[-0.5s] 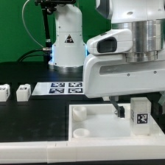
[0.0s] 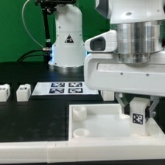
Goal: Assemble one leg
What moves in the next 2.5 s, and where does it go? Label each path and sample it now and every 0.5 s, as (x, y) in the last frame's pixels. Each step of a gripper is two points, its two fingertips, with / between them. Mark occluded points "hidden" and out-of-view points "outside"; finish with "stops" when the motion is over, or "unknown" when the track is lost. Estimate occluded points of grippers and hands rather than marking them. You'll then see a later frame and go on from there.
robot gripper: (127, 113)/(147, 117) (133, 113)/(142, 118) (139, 113)/(136, 119) (142, 110)/(142, 118) (143, 106)/(150, 116) (142, 108)/(150, 117)

